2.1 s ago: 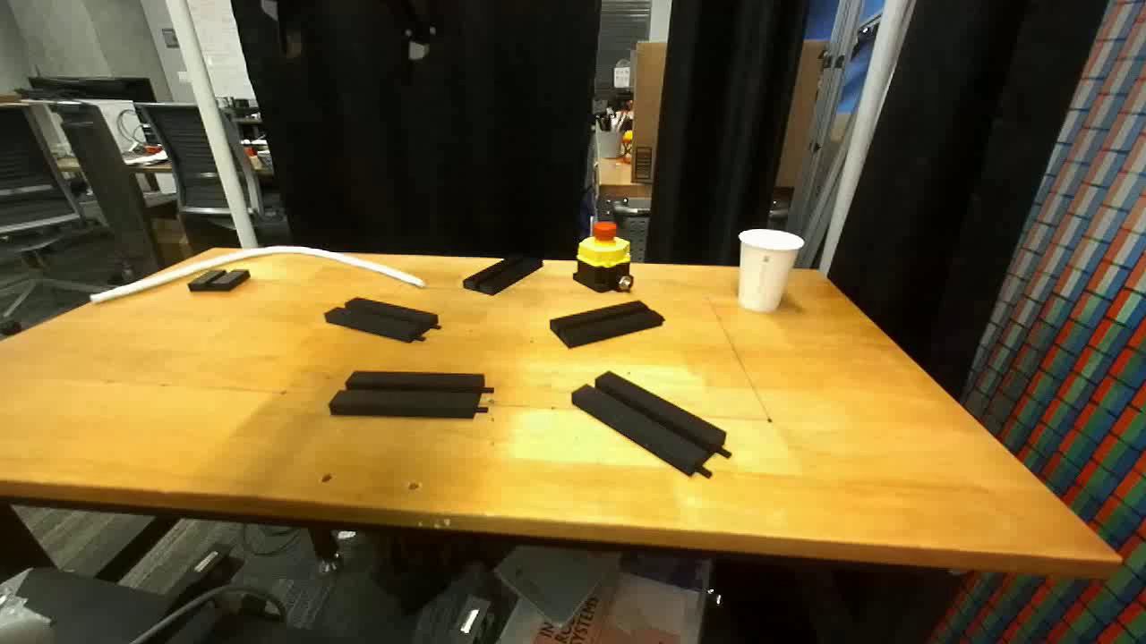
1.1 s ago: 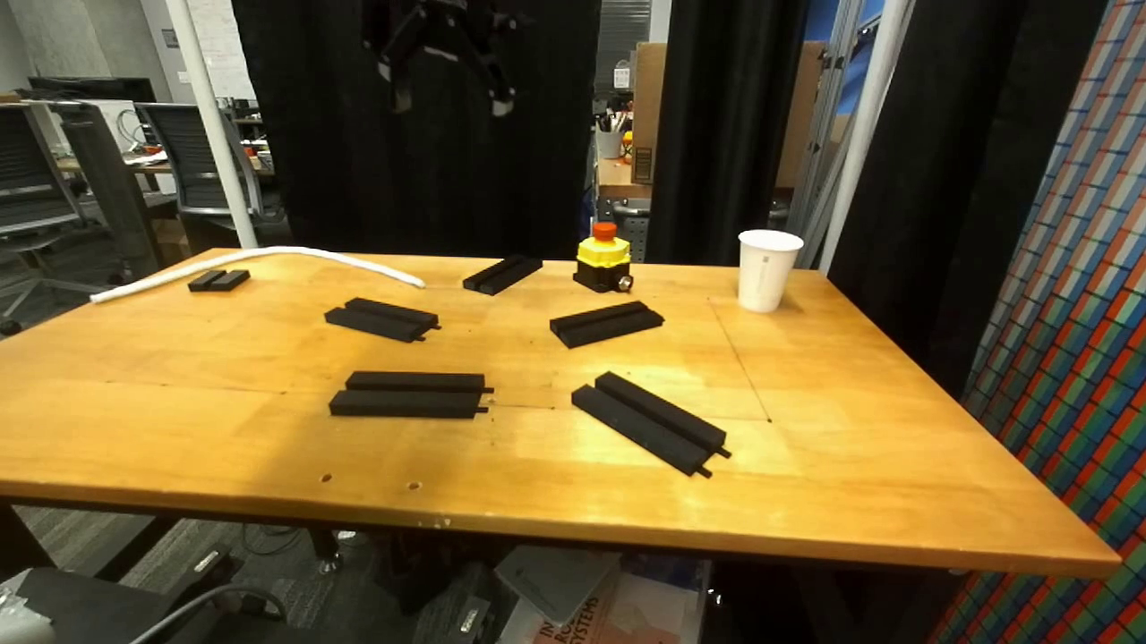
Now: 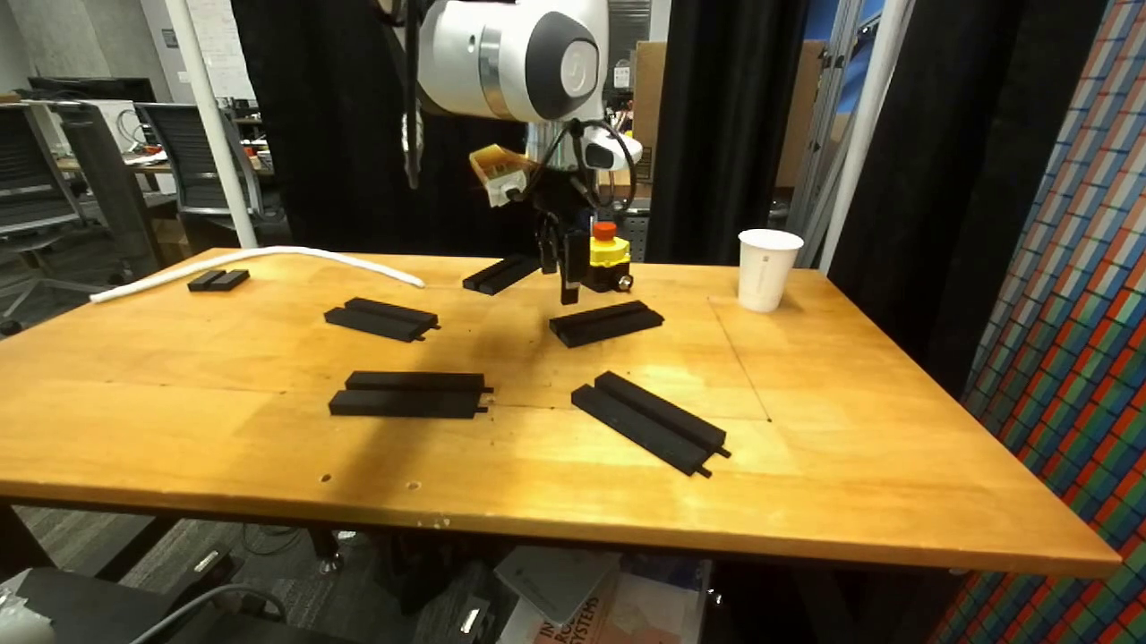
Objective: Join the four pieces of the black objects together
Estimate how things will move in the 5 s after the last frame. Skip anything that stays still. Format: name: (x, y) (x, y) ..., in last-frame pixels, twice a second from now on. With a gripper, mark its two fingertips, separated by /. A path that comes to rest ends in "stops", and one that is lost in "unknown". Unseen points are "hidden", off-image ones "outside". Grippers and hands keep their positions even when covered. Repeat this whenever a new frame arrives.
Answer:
black grooved track piece: (607, 324) (607, 324) (607, 324) (604, 322) (601, 321) (598, 319) (555, 322) (490, 312) (396, 307) (317, 326) (267, 342)
gripper: (571, 303)/(551, 276) (568, 333)/(562, 306) (587, 329)/(571, 304) (598, 335)/(570, 310) (599, 338)/(567, 313) (593, 338)/(570, 320) (537, 340)/(526, 321) (465, 330)/(467, 310) (370, 318)/(376, 296) (281, 336)/(301, 309) (225, 351)/(257, 323)

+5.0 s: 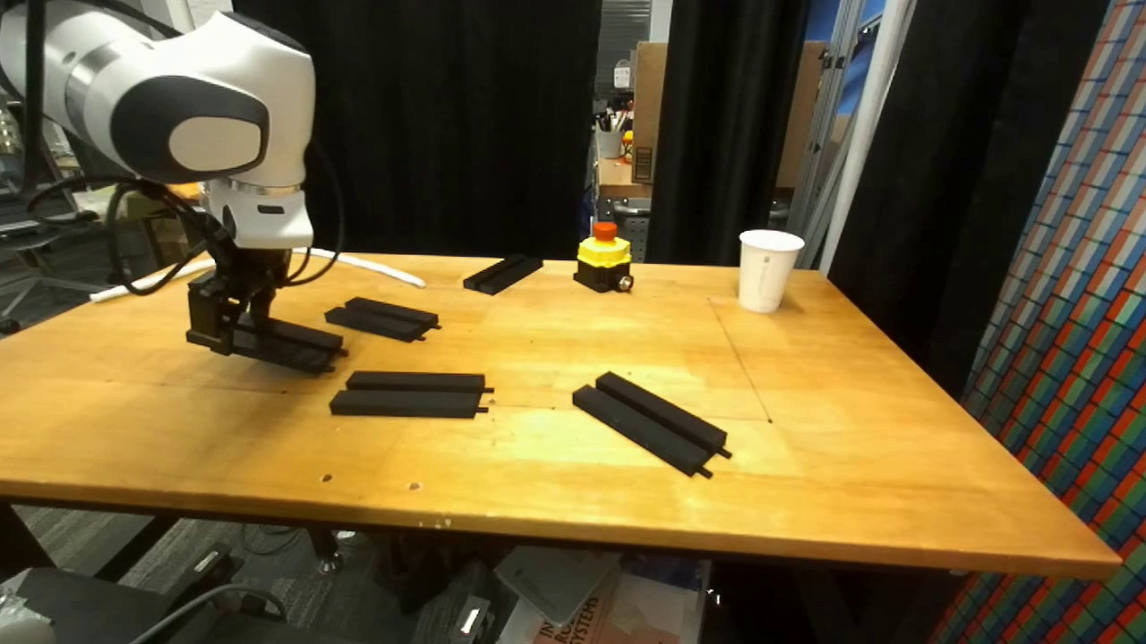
black grooved track piece: (267, 342) (285, 360) stops
black grooved track piece: (410, 394) (410, 394) (410, 394) (410, 394) (410, 394) (410, 394) (409, 392) (407, 388) (405, 384) (399, 373) (397, 365)
gripper: (225, 351)/(257, 323) (246, 375)/(281, 346) (261, 379)/(303, 339) (293, 375)/(333, 333) (309, 384)/(350, 339) (389, 398)/(410, 351) (432, 407)/(433, 358) (422, 421)/(427, 369) (406, 408)/(418, 369) (395, 391)/(409, 356) (391, 380)/(408, 346)

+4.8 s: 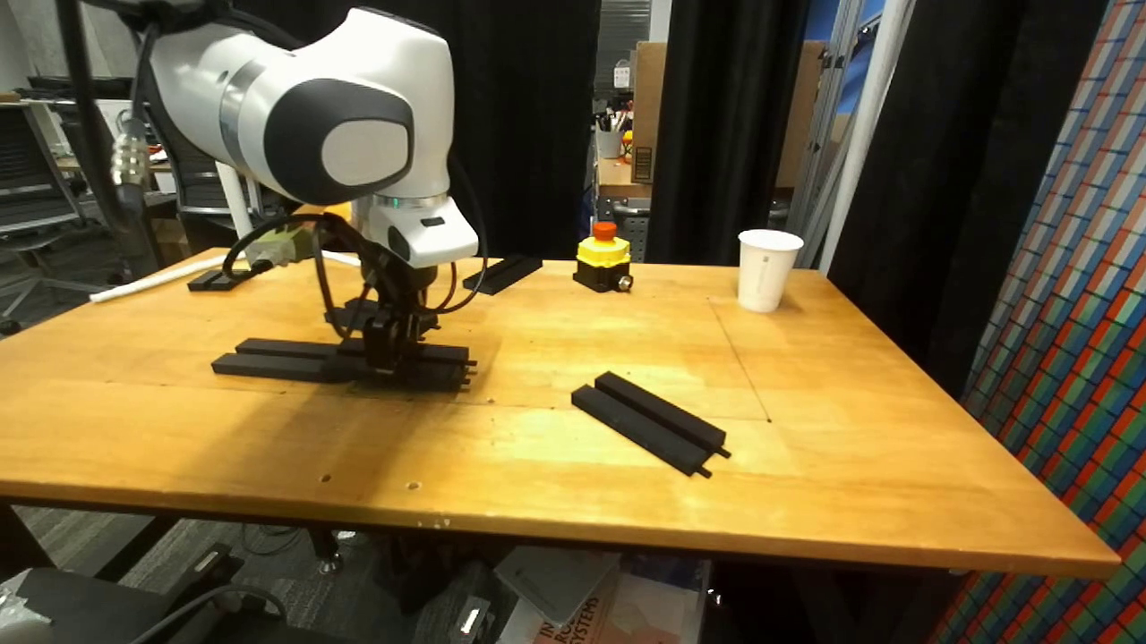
black grooved track piece: (285, 361) (285, 361) (285, 361) (285, 361) (286, 361) (286, 361) (286, 361) (285, 361) (281, 360) (271, 356) (262, 353)

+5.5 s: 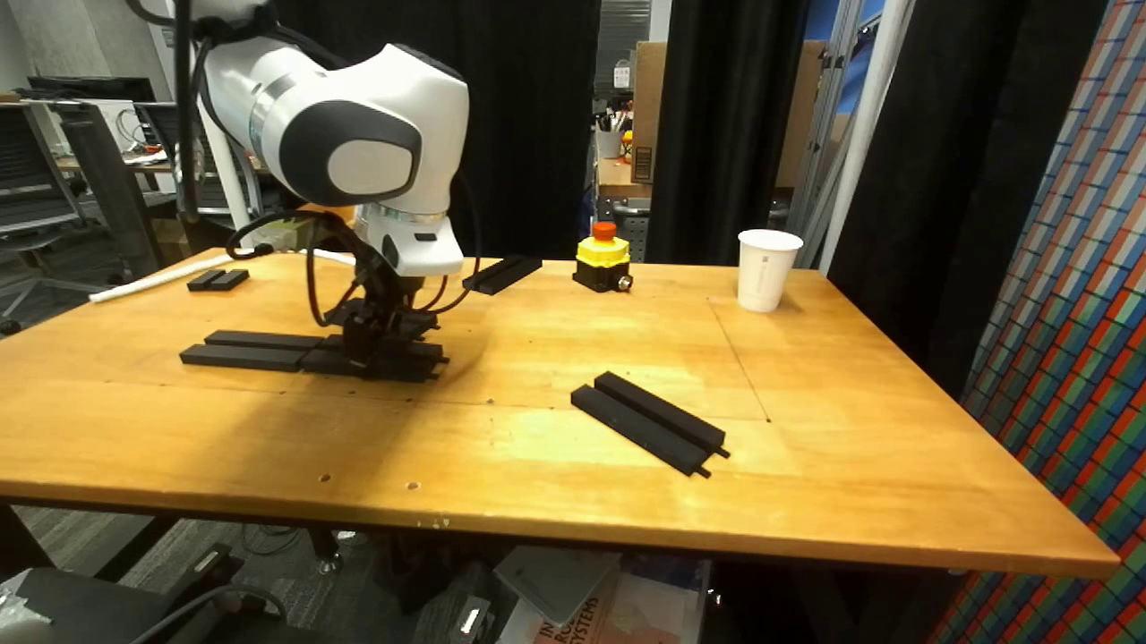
black grooved track piece: (252, 351) (249, 351) (247, 351) (239, 350) (230, 349) (222, 349) (214, 349) (204, 352) stops
black grooved track piece: (372, 358) (369, 358) (366, 358) (354, 360) (341, 362) (329, 364) (319, 367) (308, 371) (304, 373) stops
gripper: (364, 376)/(387, 347) (361, 376)/(382, 347) (358, 377)/(379, 347) (342, 378)/(366, 349) (329, 379)/(357, 351) (314, 380)/(347, 353) (303, 382)/(339, 356) (291, 386)/(329, 359) (282, 391)/(321, 362) stops

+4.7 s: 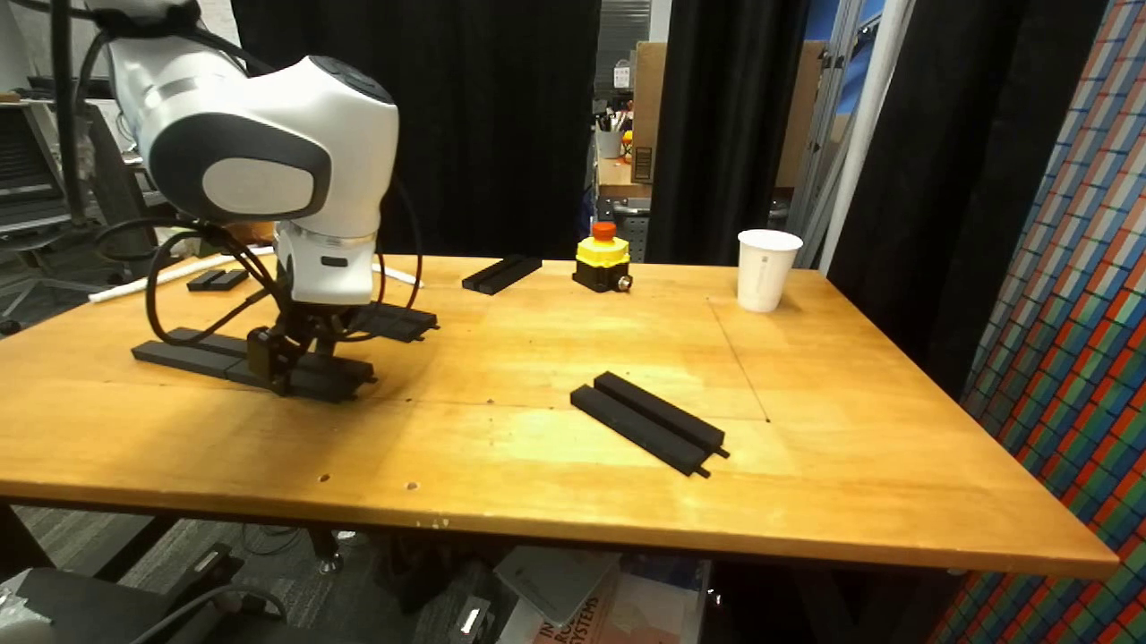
black grooved track piece: (197, 352) (195, 352) (189, 353) (183, 354) (178, 353) stops
black grooved track piece: (299, 374) (297, 374) (295, 373) (292, 371) (289, 367) (286, 365) (285, 365) (285, 365) (285, 363) (281, 366) (274, 372)
gripper: (281, 391)/(321, 362) (280, 391)/(320, 362) (279, 391)/(316, 361) (275, 389)/(311, 359) (270, 384)/(307, 355) (269, 384)/(304, 354) (268, 383)/(303, 354) (266, 381)/(303, 353) (255, 390)/(304, 355) (250, 389)/(300, 356) (231, 370)/(288, 339)

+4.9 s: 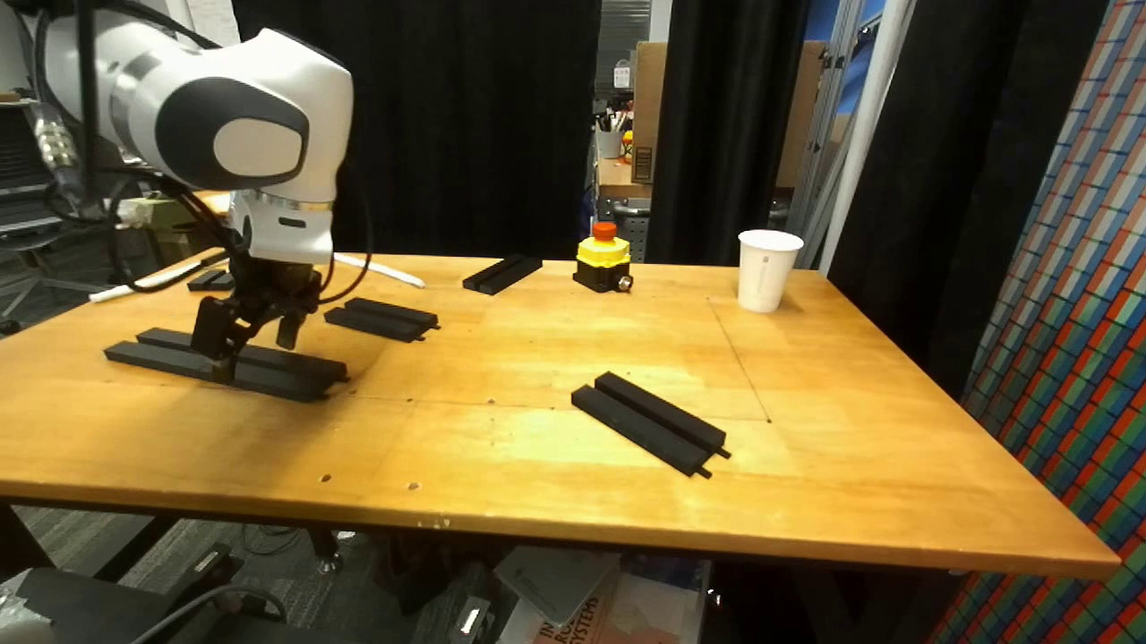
black grooved track piece: (381, 320) (381, 320) (381, 320) (381, 320) (381, 320) (381, 320) (384, 317) (391, 323) (410, 345) (412, 366) (414, 381)
gripper: (228, 380)/(284, 348) (313, 304)/(358, 279) (378, 280)/(410, 256) (363, 304)/(393, 276) (365, 322)/(395, 293) (372, 331)/(402, 302) (377, 330)/(400, 308) (382, 336)/(406, 314) (406, 359)/(432, 333) (417, 383)/(447, 353) (397, 400)/(431, 368)

